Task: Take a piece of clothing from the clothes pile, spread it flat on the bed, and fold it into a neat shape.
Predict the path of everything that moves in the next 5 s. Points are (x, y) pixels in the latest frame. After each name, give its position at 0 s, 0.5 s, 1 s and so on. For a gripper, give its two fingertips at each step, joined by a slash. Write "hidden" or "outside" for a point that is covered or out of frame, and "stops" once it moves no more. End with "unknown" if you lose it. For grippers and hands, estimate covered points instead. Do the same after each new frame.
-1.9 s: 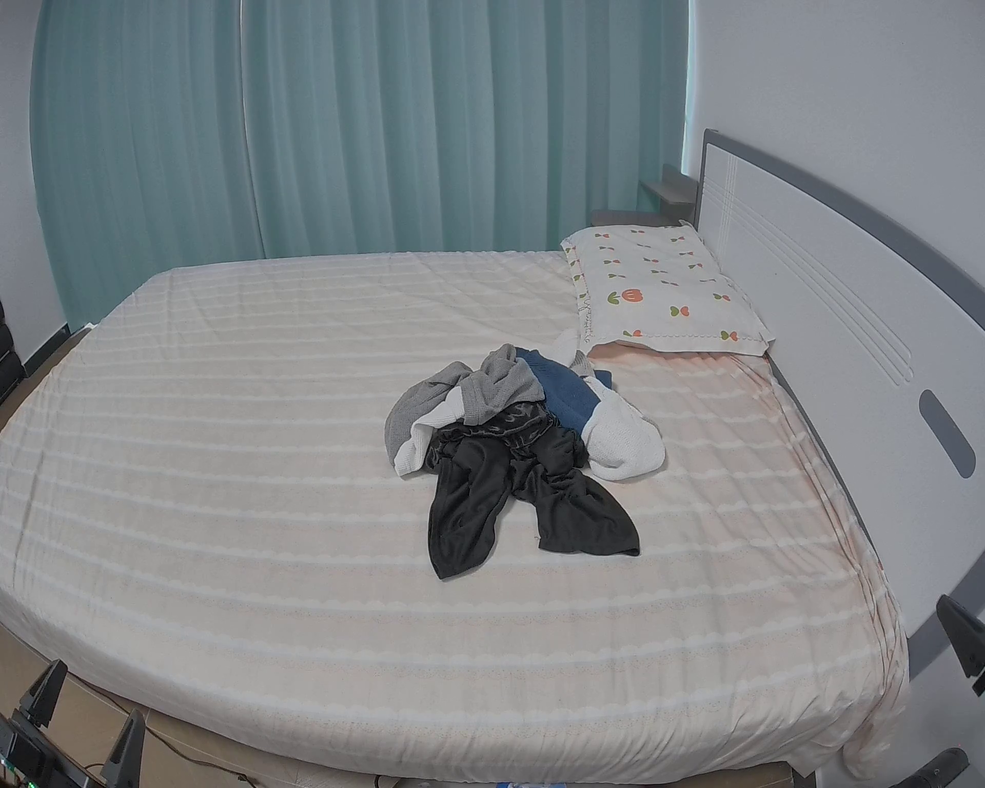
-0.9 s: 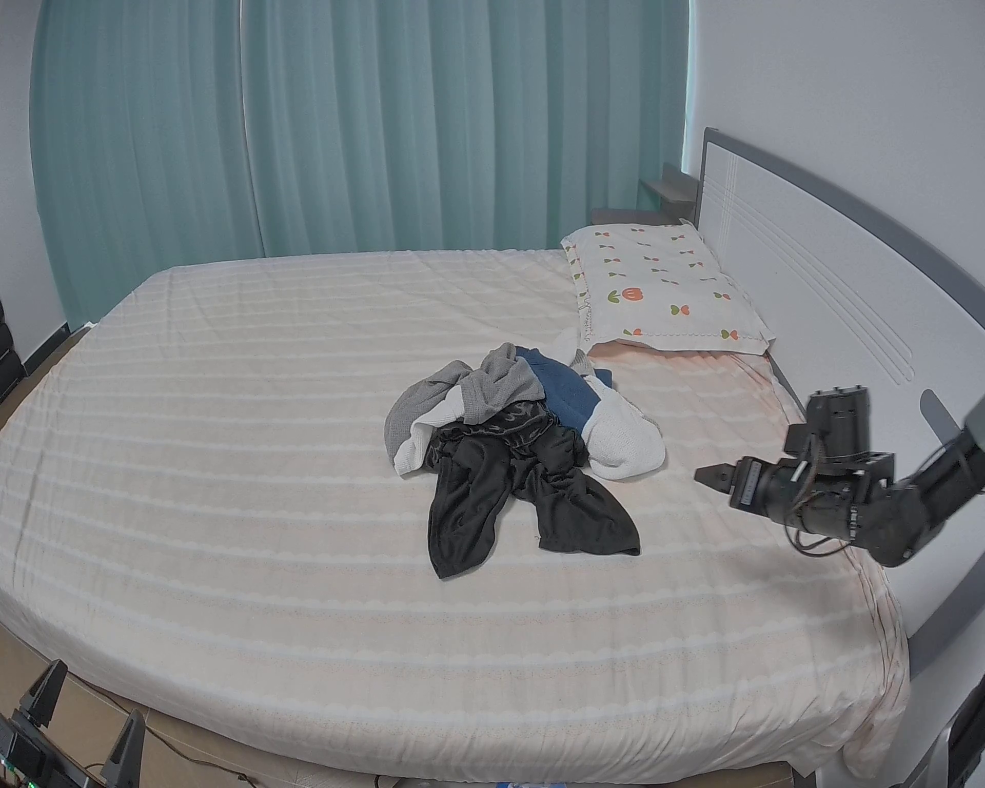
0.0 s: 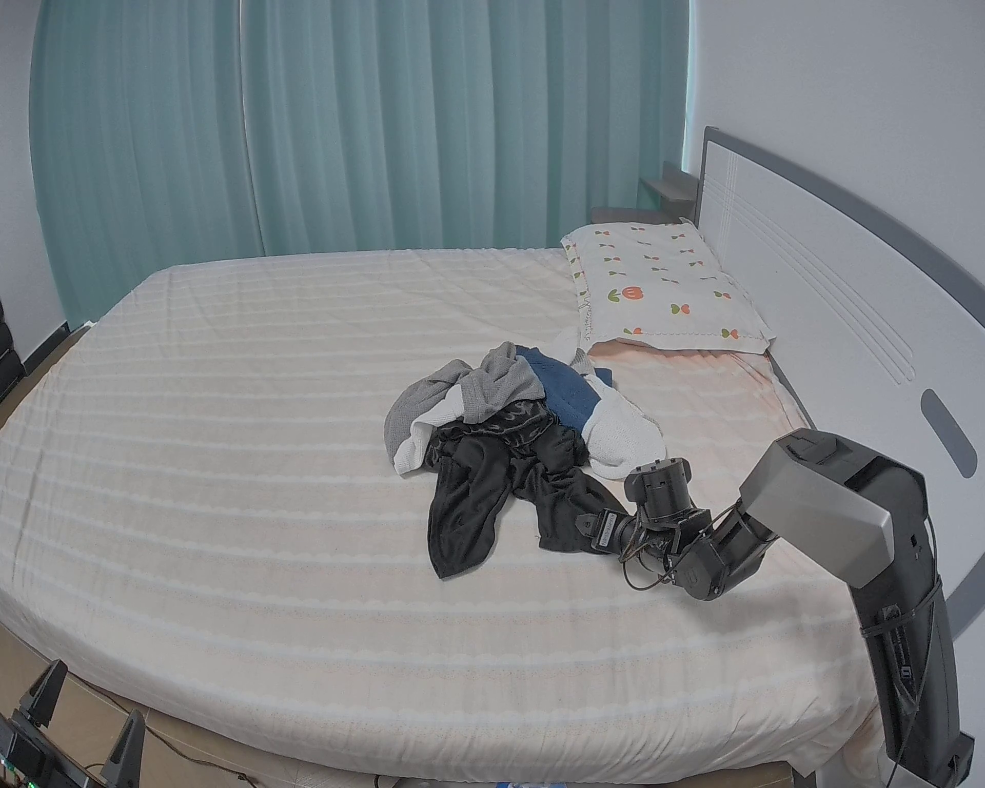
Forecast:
black T-shirt: (520, 499) (514, 496) (513, 497) (532, 512) (561, 534) (569, 540) stops
robot's left gripper: (63, 662)/(135, 711) (63, 663)/(136, 711) (63, 663)/(136, 711) (62, 662)/(136, 711) (54, 652)/(130, 708) (76, 601)/(152, 668) (199, 582)/(273, 645) (316, 584)/(394, 612) (389, 566)/(461, 568) (411, 562)/(478, 555) (417, 565)/(482, 558)
robot's right gripper: (583, 514)/(641, 530) (577, 530)/(599, 535) (600, 532)/(605, 533) (654, 540)/(658, 542) (730, 519)/(732, 521) (744, 510)/(745, 512) stops

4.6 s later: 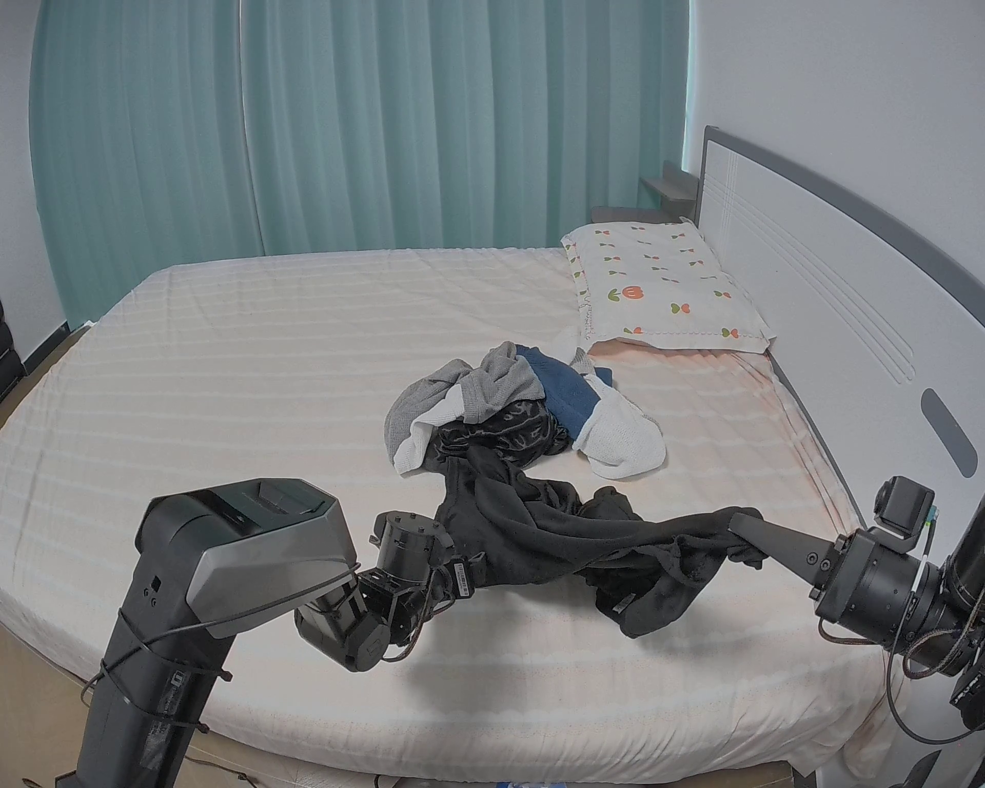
robot's left gripper: (414, 562)/(480, 554) (424, 563)/(476, 557) (442, 557)/(446, 556) (413, 482)/(417, 481) (384, 413)/(388, 410) (358, 424)/(361, 420) (340, 454)/(343, 450) (334, 462)/(337, 458) (327, 465)/(329, 461) stops
robot's right gripper: (742, 514)/(743, 515) (744, 510)/(745, 511) (747, 505)/(748, 507) (748, 501)/(750, 502) (779, 442)/(780, 444) (786, 332)/(787, 336) (759, 380)/(760, 384) (770, 397)/(771, 400) (777, 400)/(779, 403) stops

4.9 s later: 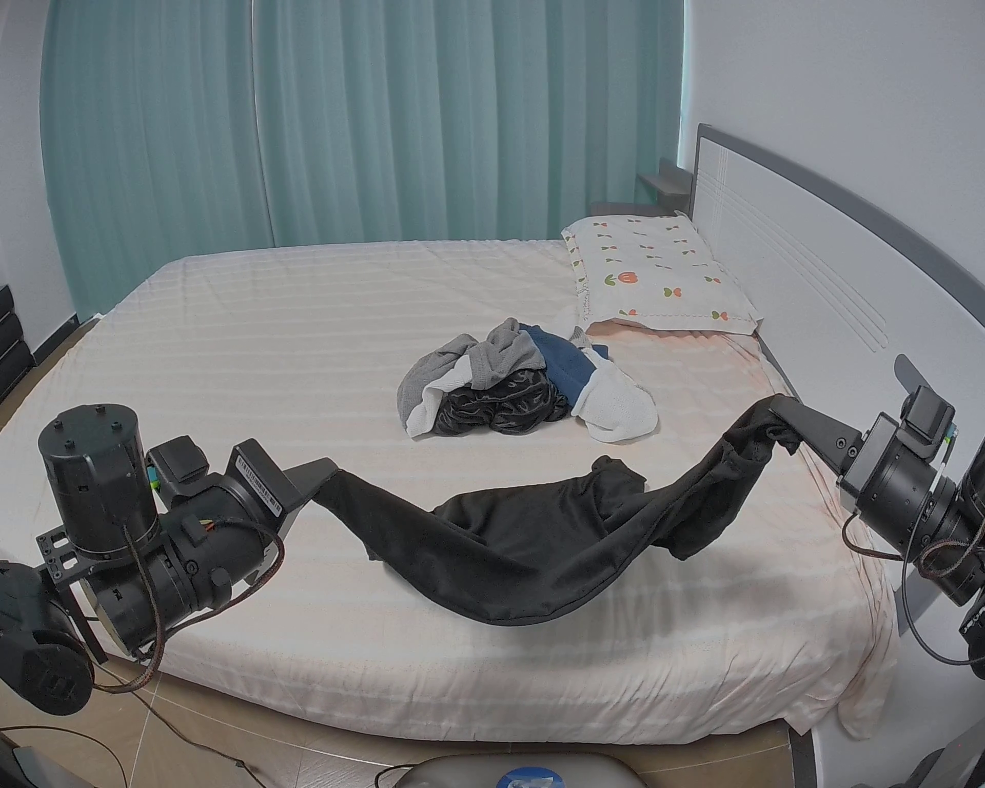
black T-shirt: (552, 533) (558, 538) (563, 542) (568, 542) (574, 542) (582, 544) (589, 545) (600, 548) (587, 531) (579, 512) (587, 491)
robot's left gripper: (328, 468)/(330, 464) (326, 465)/(328, 461) (325, 462)/(327, 458) (324, 462)/(327, 458) (324, 462)/(327, 458) (325, 462)/(327, 458) (325, 463)/(327, 459) (327, 467)/(329, 463) (325, 461)/(327, 457) (293, 392)/(296, 387) (252, 242)/(254, 235)
robot's right gripper: (783, 397)/(784, 400) (782, 398)/(783, 401) (780, 400)/(782, 403) (779, 401)/(781, 404) (779, 402)/(780, 405) (776, 405)/(777, 408) (780, 402)/(782, 406) (781, 402)/(782, 405) (792, 391)/(794, 394) (860, 321)/(860, 324) (966, 111)/(965, 118)

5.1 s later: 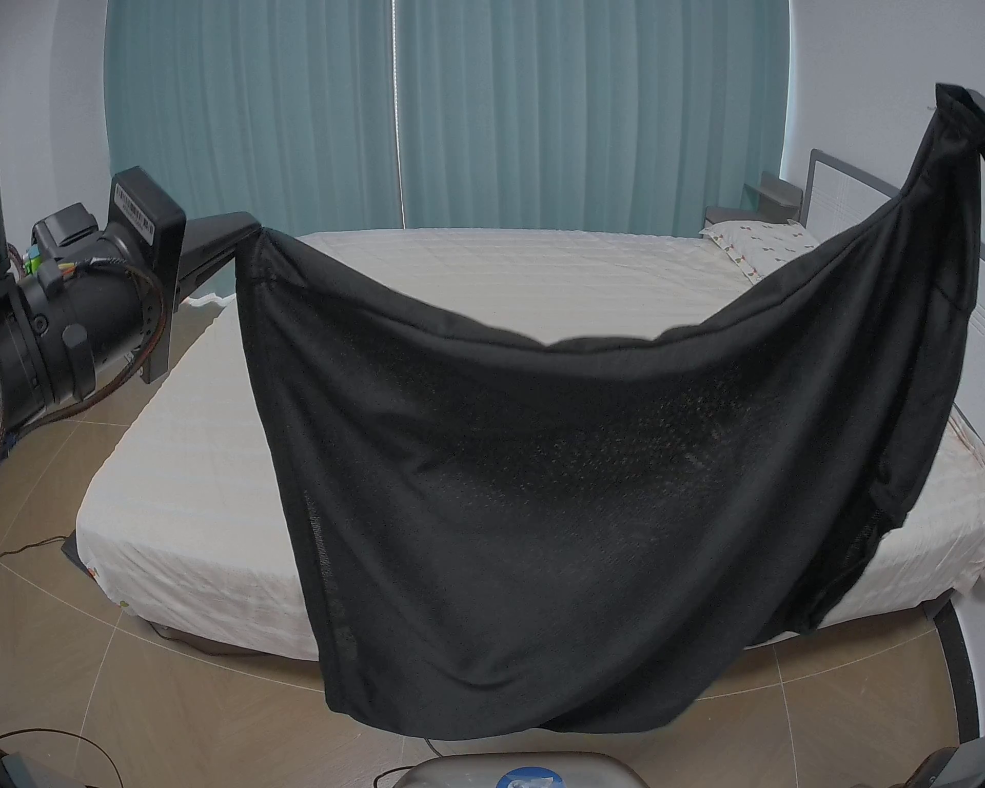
black T-shirt: (589, 486) (640, 471) (628, 505) (617, 540) (605, 574) (608, 609) (608, 614) (607, 612) (604, 607) (590, 596) (577, 585)
robot's left gripper: (252, 227)/(254, 219) (326, 286)/(329, 280) (362, 315)/(365, 310) (386, 354)/(388, 349) (394, 401)/(396, 397) (388, 447)/(398, 427) (370, 477)/(401, 415) (352, 522)/(390, 459) (365, 576)/(400, 511) (370, 595)/(404, 531) (375, 595)/(408, 530)
robot's right gripper: (968, 89)/(968, 95) (862, 113)/(864, 118) (805, 184)/(807, 188) (773, 223)/(775, 226) (733, 297)/(736, 300) (705, 374)/(719, 384) (707, 410)/(750, 437) (734, 472)/(773, 503) (748, 498)/(772, 542) stops

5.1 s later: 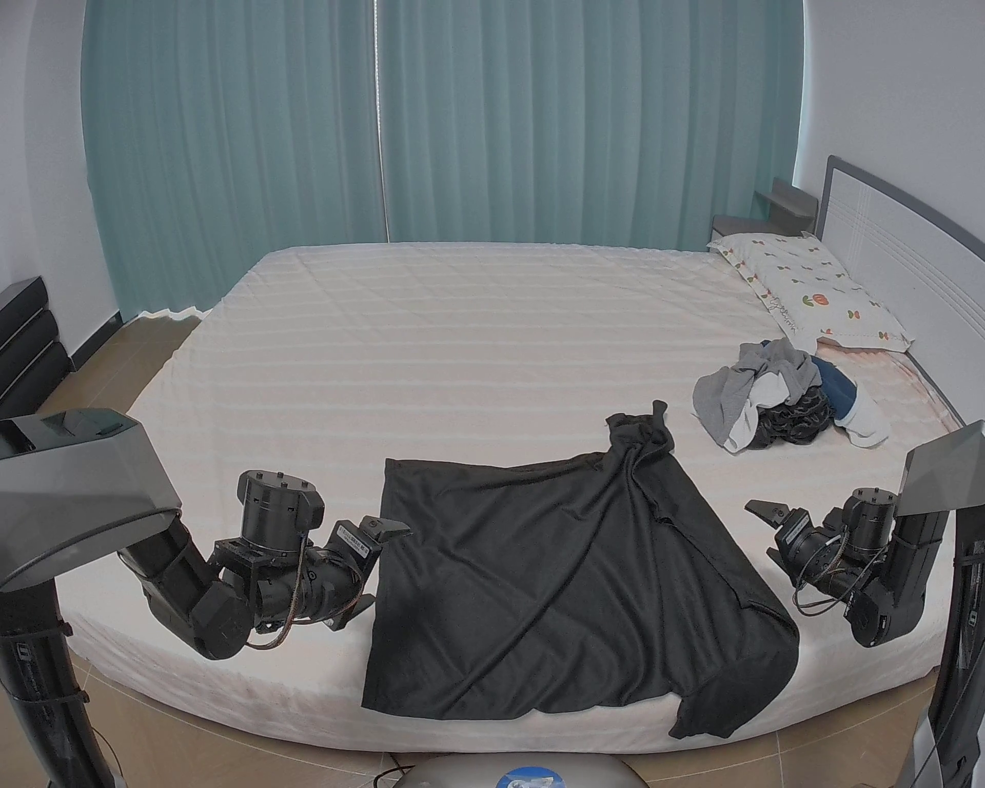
black T-shirt: (574, 583) (539, 588) stops
robot's left gripper: (375, 595)/(407, 530) (354, 590)/(388, 528) (345, 588)/(376, 527) (345, 594)/(376, 534) stops
robot's right gripper: (753, 501)/(772, 546) (732, 510)/(757, 552) (681, 547)/(721, 579) (670, 595)/(717, 620) (668, 599)/(715, 625) (692, 598)/(709, 609) (743, 582)/(745, 583) (748, 566)/(758, 574) (678, 592)/(724, 620) (681, 589)/(726, 618) (719, 598)/(721, 600)

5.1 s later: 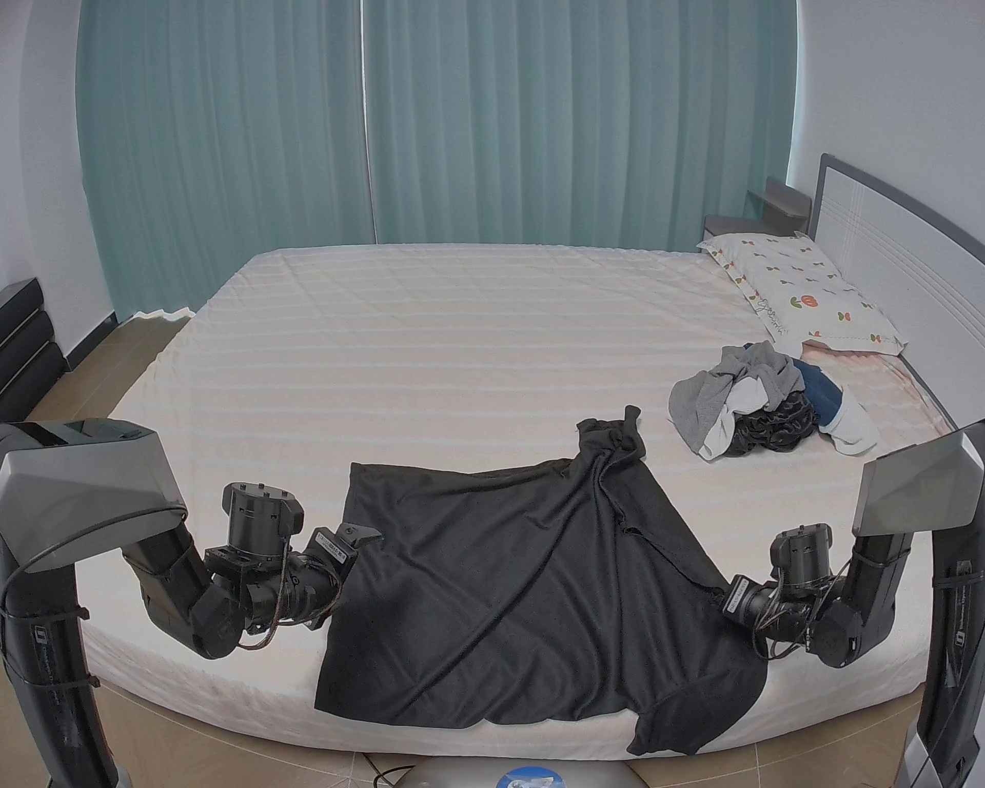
robot's right gripper: (728, 595)/(730, 597) (764, 592)/(766, 593) (758, 574)/(785, 592) (715, 518)/(752, 558) (632, 506)/(673, 544) (619, 499)/(660, 536) (645, 501)/(651, 507) (676, 476)/(679, 479) (722, 461)/(724, 464) (731, 475)/(734, 480) (727, 456)/(757, 498)

